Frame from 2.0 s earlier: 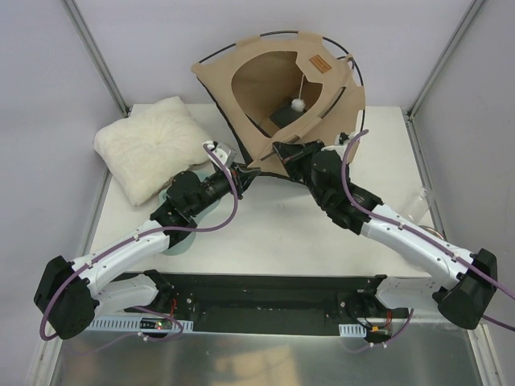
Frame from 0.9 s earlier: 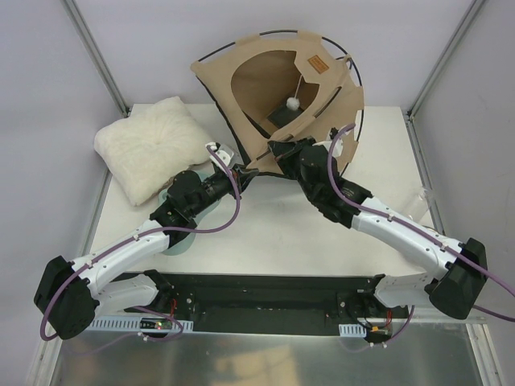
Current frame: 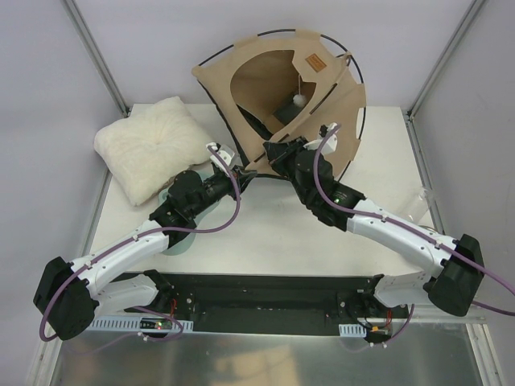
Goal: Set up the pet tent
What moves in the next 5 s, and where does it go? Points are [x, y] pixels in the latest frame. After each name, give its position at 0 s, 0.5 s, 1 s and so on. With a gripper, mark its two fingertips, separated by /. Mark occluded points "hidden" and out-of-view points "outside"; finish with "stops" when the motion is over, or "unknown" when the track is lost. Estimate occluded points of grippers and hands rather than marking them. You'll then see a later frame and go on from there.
tan fabric pet tent: [285, 102] [285, 103] [286, 104] [284, 107] [283, 125] [289, 133] [295, 139] [301, 146] [312, 143] [316, 141] [316, 141]
robot's left gripper: [257, 171]/[257, 171] [255, 173]/[255, 173] [259, 175]/[259, 175] [258, 177]/[264, 182] [238, 170]/[252, 182] [220, 165]/[238, 173] [213, 158]/[233, 164] [212, 161]/[232, 163] [189, 157]/[208, 153] [125, 172]/[147, 154] [115, 163]/[134, 146]
robot's right gripper: [269, 144]/[269, 144] [263, 151]/[263, 151] [264, 151]/[264, 151] [259, 160]/[259, 160] [274, 192]/[274, 192] [302, 196]/[328, 199] [319, 183]/[342, 189] [316, 186]/[316, 186] [346, 178]/[347, 178] [338, 154]/[360, 171] [339, 158]/[361, 176]

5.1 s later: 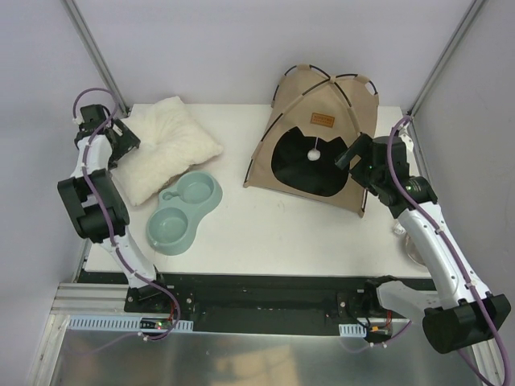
fluffy white cushion: [155, 148] [158, 144] [165, 143] [172, 142] [184, 150] [201, 172] [226, 193] [274, 207] [297, 209] [299, 200] [301, 193]
robot's left gripper: [117, 162]/[136, 145] [137, 158]/[137, 158] [143, 133]/[144, 133] [135, 112]/[136, 112] [147, 146]/[148, 146] [164, 153]/[164, 153] [222, 174]/[222, 174] [292, 210]/[292, 210] [301, 200]/[302, 200] [298, 185]/[298, 185] [286, 182]/[301, 186]
robot's right gripper: [339, 159]/[361, 177] [344, 159]/[366, 176] [345, 156]/[368, 174] [323, 156]/[342, 170] [244, 161]/[264, 166] [218, 163]/[218, 163] [250, 196]/[250, 196] [303, 206]/[303, 206] [312, 198]/[312, 198] [312, 181]/[314, 181] [318, 174]/[322, 175]

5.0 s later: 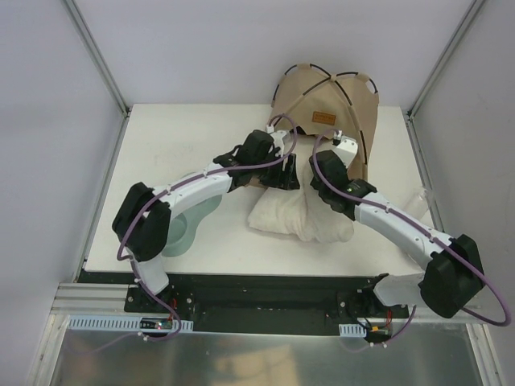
tan fabric pet tent: [316, 139] [315, 138] [313, 137] [310, 133] [309, 129] [309, 129] [308, 128] [305, 127] stops
fluffy white cushion: [301, 193] [299, 189] [298, 185] [302, 178] [311, 181] [315, 180] [314, 174] [310, 162] [304, 159] [300, 159] [299, 158]
robot's left gripper: [286, 182]/[300, 186] [256, 147]/[274, 155] [262, 144]/[270, 149] [266, 144]/[266, 145] [265, 144]/[265, 144] [265, 144]/[265, 144] [266, 146]/[266, 146] [263, 147]/[263, 147] [261, 146]/[261, 146] [257, 145]/[257, 145] [256, 145]/[256, 145]
robot's right gripper: [319, 174]/[322, 176] [314, 173]/[323, 175] [303, 168]/[318, 171] [311, 154]/[316, 155] [316, 145]/[340, 153] [321, 150]/[349, 156] [279, 186]/[303, 183] [292, 163]/[292, 163] [286, 134]/[286, 134] [292, 137]/[315, 146] [321, 163]/[345, 176]

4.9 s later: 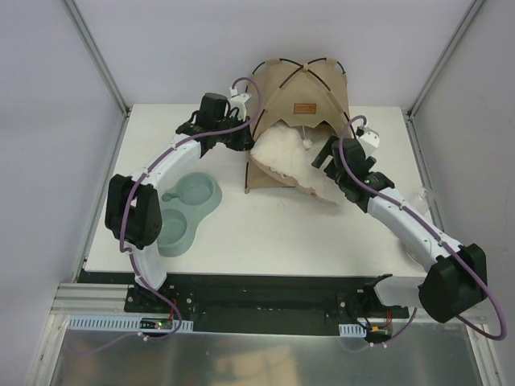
fluffy white cushion: [299, 158] [299, 156] [297, 152] [296, 148] [296, 148] [299, 145] stops
clear plastic bottle: [414, 210] [414, 210] [414, 210] [414, 210] [414, 210] [414, 210] [414, 210] [414, 210] [414, 210] [414, 210] [401, 203]
robot's left gripper: [256, 145]/[256, 145] [256, 145]/[256, 145] [255, 145]/[255, 145] [255, 146]/[255, 146] [254, 145]/[254, 145] [253, 146]/[253, 146] [254, 146]/[254, 146] [250, 145]/[252, 145] [227, 137]/[248, 141] [218, 136]/[243, 141] [216, 135]/[241, 140]
robot's right gripper: [320, 157]/[344, 171] [324, 176]/[324, 176] [317, 141]/[317, 141] [310, 138]/[330, 144] [283, 151]/[303, 153] [276, 147]/[289, 151] [264, 157]/[280, 163] [318, 145]/[341, 159] [417, 168]/[434, 192] [416, 188]/[431, 210] [397, 193]/[411, 211]

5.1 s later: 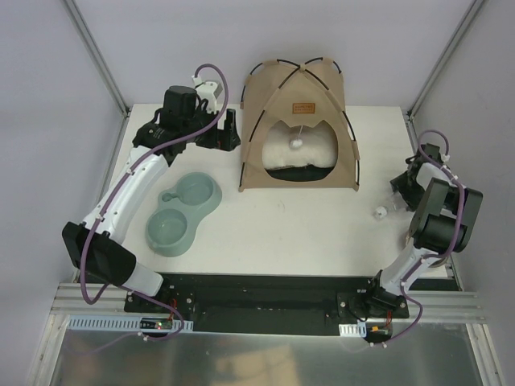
clear plastic bottle: [398, 201] [369, 172] [319, 146] [291, 155] [263, 164] [259, 164] [210, 159] [189, 165] [173, 172] [160, 178] [158, 180]
robot's left gripper: [215, 134]/[241, 140] [221, 132]/[245, 137] [210, 90]/[236, 98] [245, 116]/[255, 124] [253, 137]/[258, 140] [251, 137]/[255, 139] [206, 132]/[223, 136] [168, 151]/[188, 152] [150, 159]/[171, 157] [148, 165]/[169, 161] [145, 168]/[165, 163]
robot's right gripper: [396, 192]/[408, 208] [376, 152]/[388, 165] [293, 136]/[299, 135] [249, 164]/[253, 153] [241, 169]/[246, 157] [237, 172]/[246, 155] [254, 167]/[274, 155] [265, 165]/[288, 158] [266, 164]/[288, 157] [266, 161]/[288, 155] [264, 160]/[286, 155]

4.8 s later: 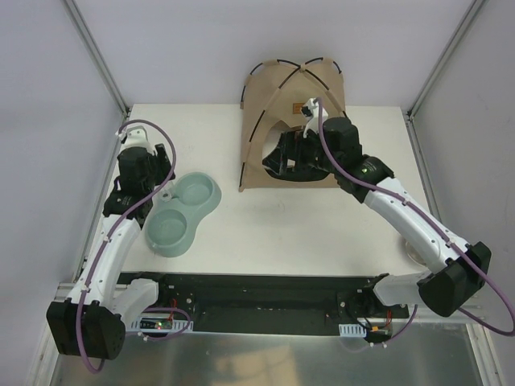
stainless steel bowl: [425, 246] [425, 246] [425, 246] [425, 246] [425, 246] [420, 241] [412, 233] [404, 224] [350, 188] [302, 157] [287, 154]
robot's left gripper: [146, 168]/[167, 163] [136, 175]/[163, 166] [124, 158]/[155, 148] [157, 158]/[183, 154] [202, 181]/[227, 185] [207, 172]/[233, 179] [205, 170]/[231, 177] [209, 165]/[235, 175] [247, 154]/[266, 169] [275, 150]/[292, 169] [271, 141]/[290, 159]
robot's right gripper: [264, 161]/[286, 155] [262, 158]/[284, 153] [260, 157]/[282, 153] [275, 144]/[300, 148] [362, 168]/[381, 190] [415, 215]/[423, 240] [409, 229]/[412, 236] [402, 206]/[402, 207] [348, 156]/[349, 157] [301, 137]/[302, 138] [283, 135]/[283, 136]

